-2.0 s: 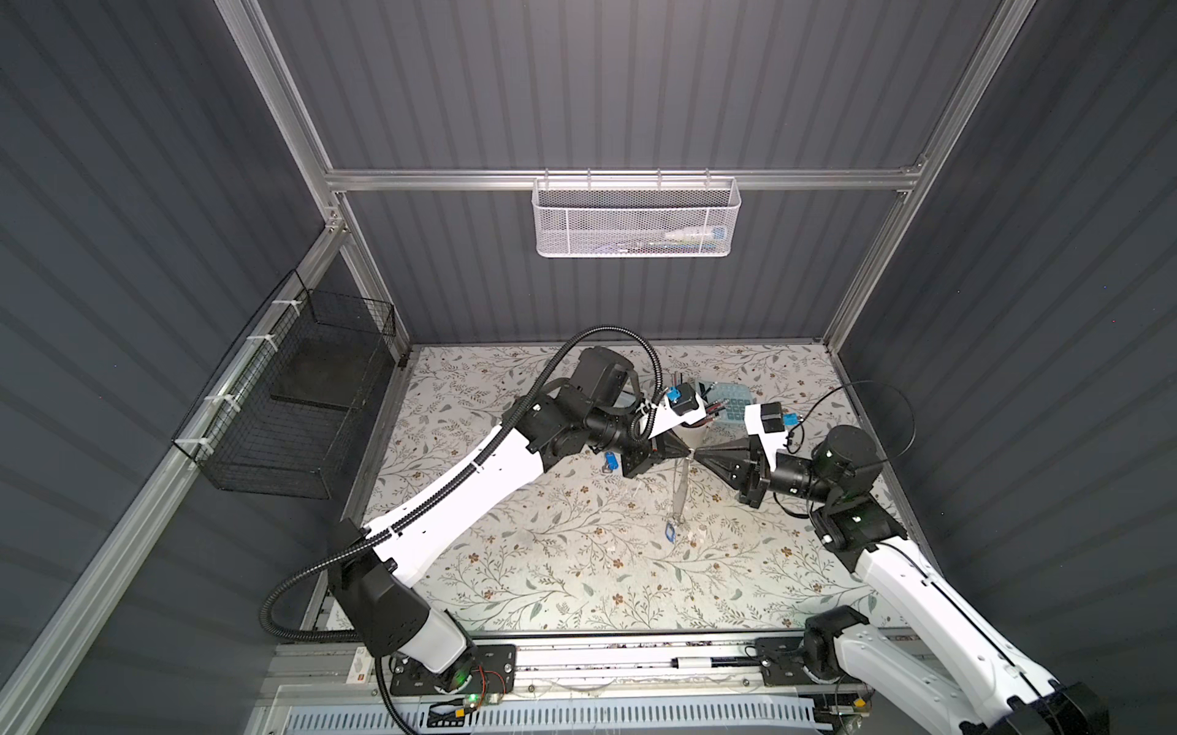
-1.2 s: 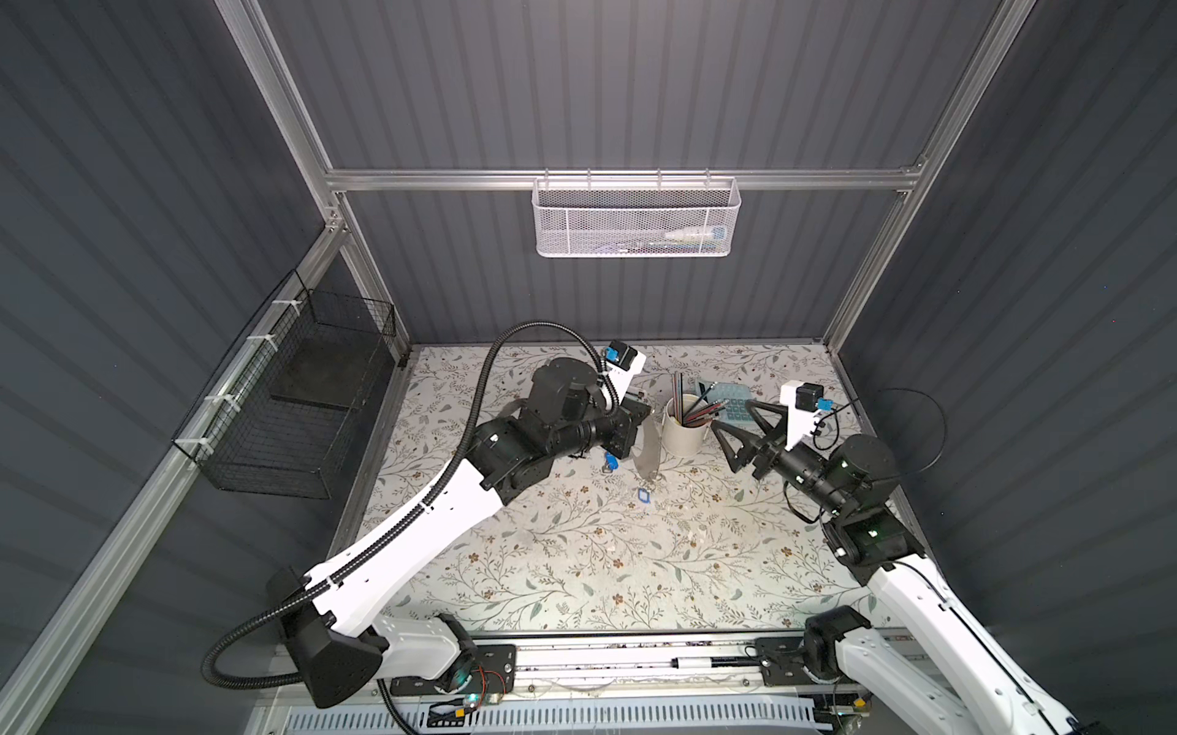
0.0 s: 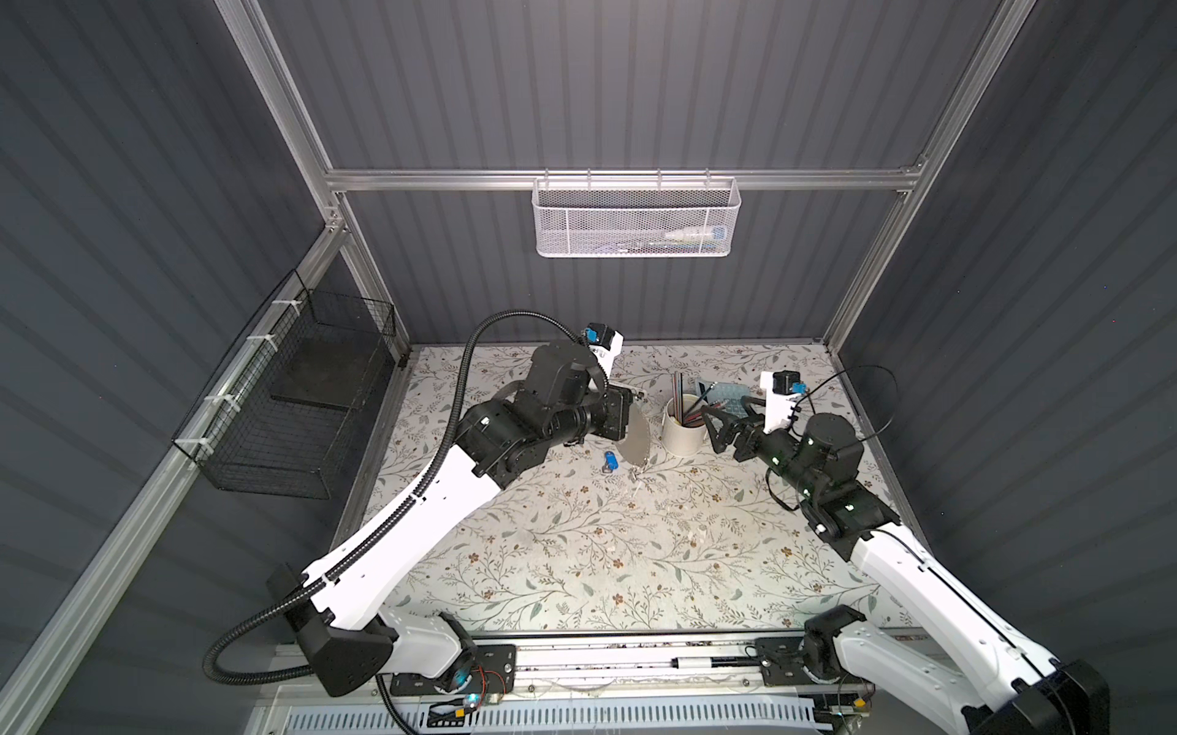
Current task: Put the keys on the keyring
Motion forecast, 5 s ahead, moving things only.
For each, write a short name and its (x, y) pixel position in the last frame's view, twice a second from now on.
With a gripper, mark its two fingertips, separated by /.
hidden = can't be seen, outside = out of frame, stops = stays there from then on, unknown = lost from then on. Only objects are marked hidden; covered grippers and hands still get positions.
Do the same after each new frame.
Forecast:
flat metal keyring plate: (635, 435) (607, 463) (573, 493) (569, 502) (571, 501) (573, 499) (575, 498) (578, 499) (585, 498) stops
key with blue tag: (636, 480) (605, 502) (568, 526) (570, 532) (568, 532) (569, 531) (570, 531) (573, 531) (581, 528) stops
key with blue tag: (611, 461) (611, 461) (611, 461) hidden hidden hidden hidden hidden hidden (662, 503) (662, 503)
robot's left gripper: (631, 399)/(631, 399) (595, 435)/(596, 435) (557, 477)/(558, 477) (553, 479)/(554, 479) (558, 477)/(559, 477) (561, 474)/(561, 474) (562, 474)/(563, 474) (564, 474)/(565, 474) (574, 472)/(575, 472) stops
robot's right gripper: (703, 408)/(741, 399) (666, 410)/(700, 398) (613, 438)/(635, 428) (602, 469)/(623, 461) (603, 471)/(621, 465) (603, 468)/(615, 465) (607, 468)/(612, 466) (624, 479)/(625, 479) (658, 498)/(659, 498) (653, 504)/(662, 504) (658, 487)/(668, 486)

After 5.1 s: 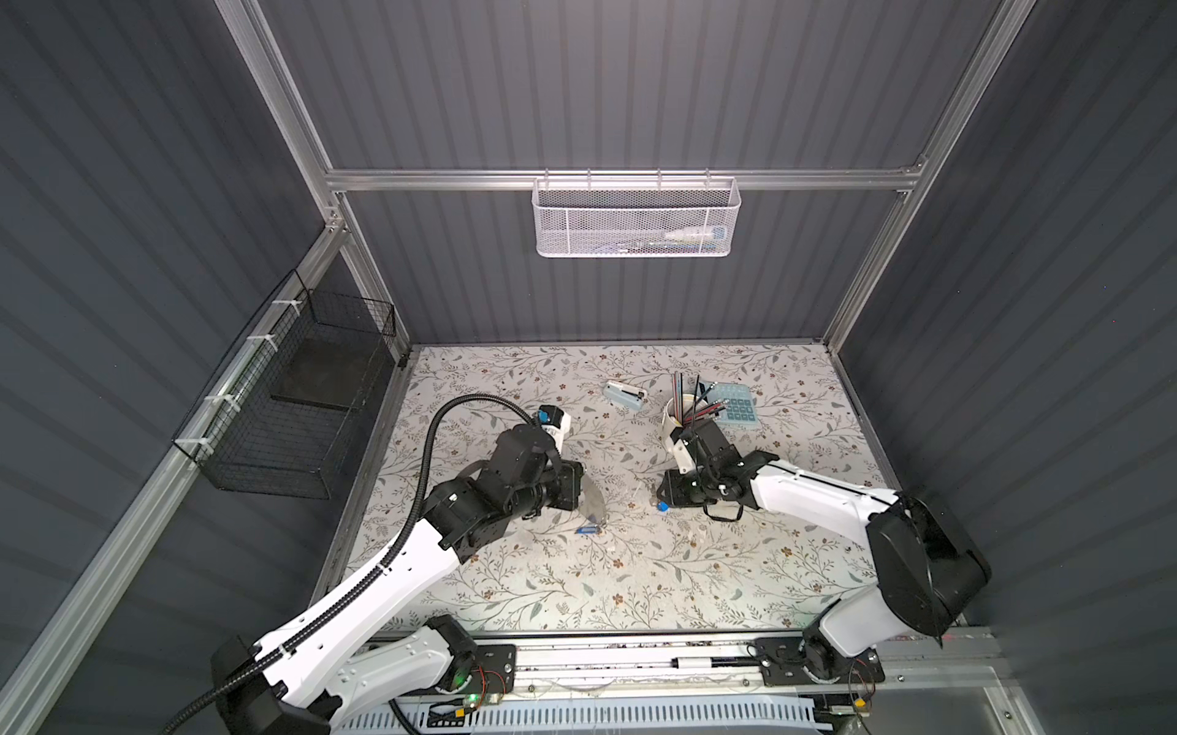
key with blue tag: (662, 503) (664, 503) (662, 503) hidden (669, 478) (670, 479) (670, 480) hidden hidden hidden hidden

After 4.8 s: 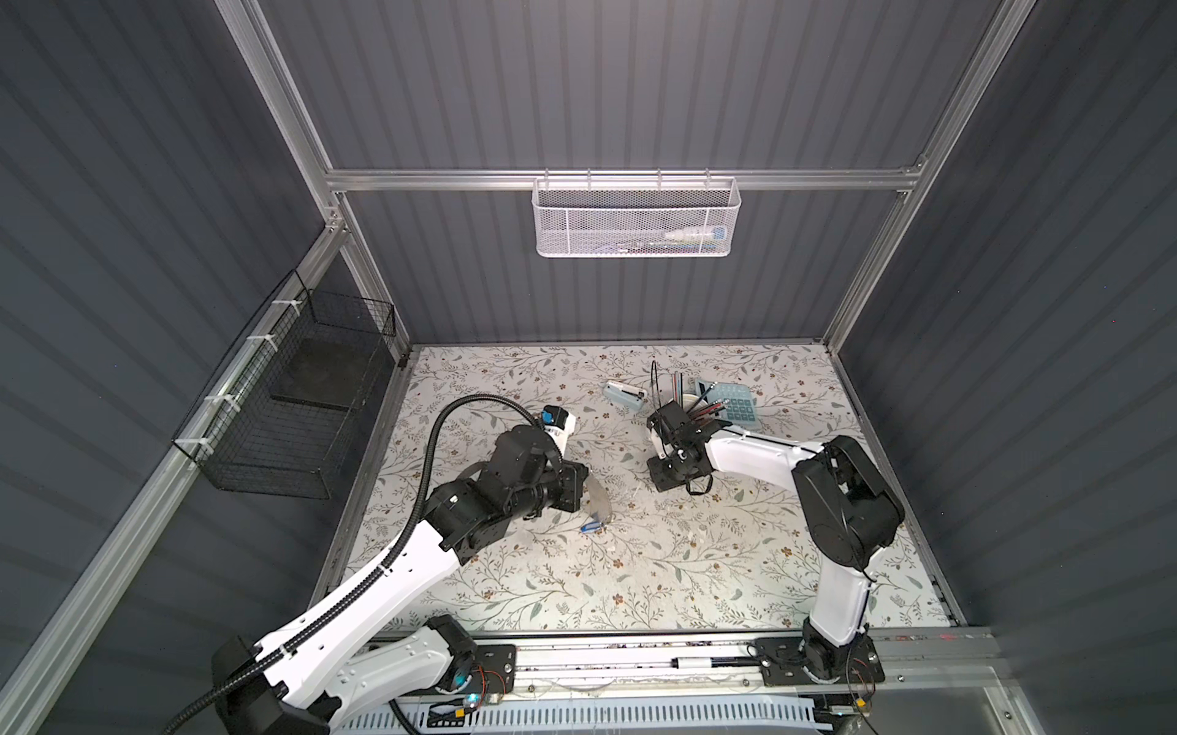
robot's left gripper: (586, 472)/(587, 472) (590, 471)/(591, 471) (607, 475)/(607, 475) stops
robot's right gripper: (659, 479)/(662, 478) (673, 480)/(674, 480) (694, 503)/(695, 503) (688, 512)/(697, 515) (693, 492)/(700, 495) (690, 509)/(694, 509) (691, 508)/(691, 508) (696, 497)/(697, 497) (698, 502)/(704, 503) (696, 485)/(707, 487) (696, 506)/(703, 508)

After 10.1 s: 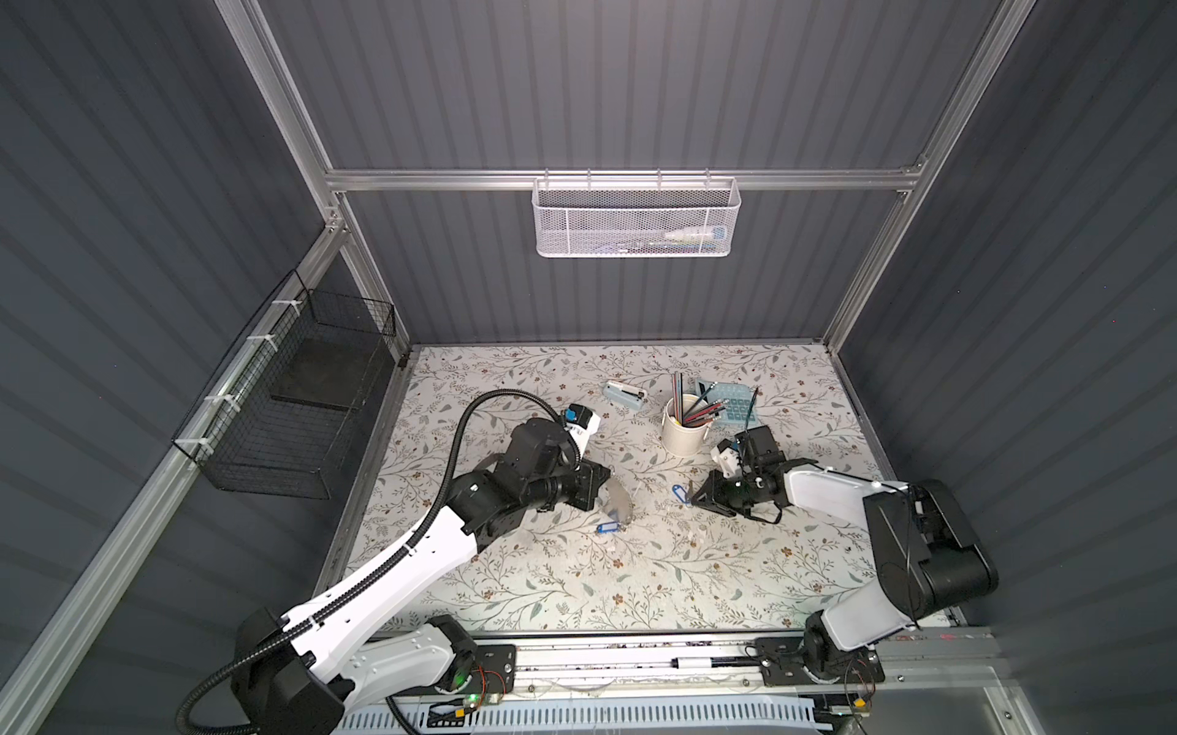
flat metal keyring plate: (616, 500) (615, 500) (614, 500) (614, 499) (617, 496) (635, 501) (648, 503) stops
key with blue tag: (609, 527) (607, 527) (607, 527) (608, 527) (611, 525) (631, 531) (640, 533) stops
key with blue tag: (682, 492) (682, 492) (682, 492) (685, 492) (687, 478) (676, 456) (666, 464) (660, 474) stops
robot's left gripper: (608, 473)/(609, 474) (607, 472)/(608, 472) (607, 473)/(608, 473) (607, 472)/(608, 473) (611, 467)/(611, 468) (638, 476)/(638, 476) (645, 471)/(646, 472) stops
robot's right gripper: (692, 502)/(699, 505) (689, 504)/(695, 507) (688, 504)/(693, 507) (689, 505)/(690, 505) (690, 469)/(691, 469) (678, 444)/(678, 444) (669, 463)/(669, 463) (663, 469)/(663, 469) stops

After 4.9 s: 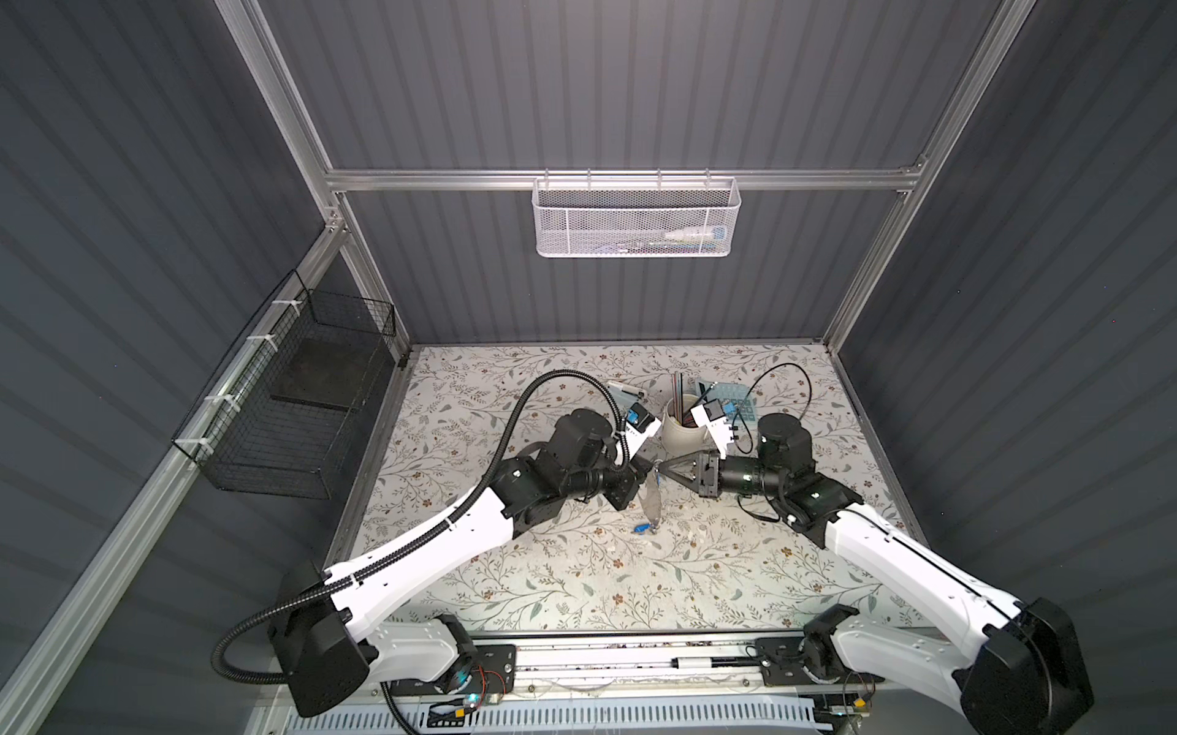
flat metal keyring plate: (651, 494) (647, 498) (645, 494) (657, 490) (664, 483) (663, 473) (662, 463) (672, 458) (682, 452) stops
key with blue tag: (642, 527) (636, 526) (636, 526) (650, 523) (661, 517) (659, 512) (657, 507) (662, 497) (668, 487) (671, 497) (674, 507)
key with blue tag: (657, 474) (655, 474) (653, 472) (664, 470) (670, 467) (671, 459) (671, 452) (683, 446) (695, 439) stops
robot's left gripper: (651, 467)/(652, 467) (646, 470)/(647, 470) (644, 468)/(644, 468) (655, 454)/(655, 454) (665, 450)/(665, 451) (667, 442)/(667, 443) (664, 437)/(665, 438) (683, 429)/(683, 429) (687, 417)/(687, 418) stops
robot's right gripper: (660, 468)/(661, 467) (656, 473)/(657, 473) (655, 472)/(656, 472) (669, 463)/(669, 463) (673, 473)/(674, 473) (696, 457)/(701, 455) (704, 438)/(708, 429) (697, 427)/(697, 419) stops

